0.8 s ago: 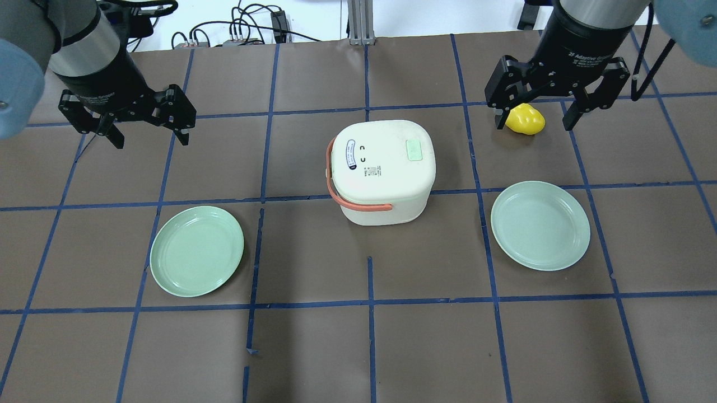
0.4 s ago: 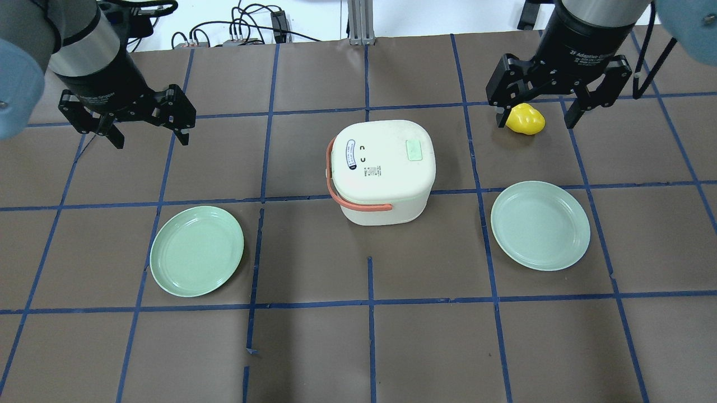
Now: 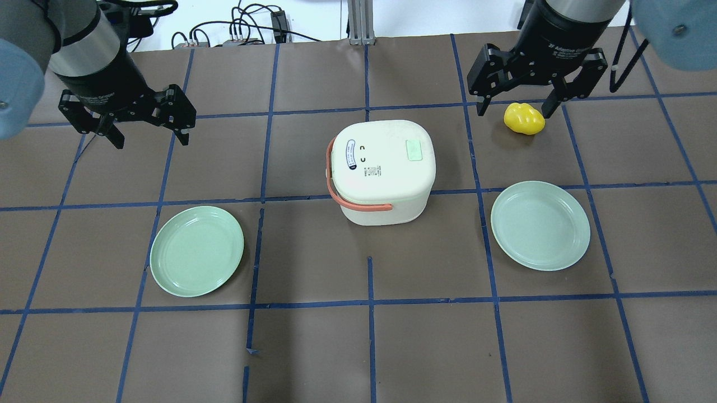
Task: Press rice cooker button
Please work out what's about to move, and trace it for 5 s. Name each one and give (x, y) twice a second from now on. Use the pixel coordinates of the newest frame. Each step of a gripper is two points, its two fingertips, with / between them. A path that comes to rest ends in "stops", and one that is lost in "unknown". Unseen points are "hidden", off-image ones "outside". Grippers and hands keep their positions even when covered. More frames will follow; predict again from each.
robot's right gripper: (483, 112)/(544, 114) (439, 118)/(488, 121) (407, 137)/(427, 138) (418, 145)/(418, 145) (418, 153)/(418, 153) (417, 150)/(418, 150) (416, 149)/(417, 149) (416, 148)/(417, 148) (410, 125)/(417, 126) (432, 65)/(457, 66) (489, 87)/(554, 84)

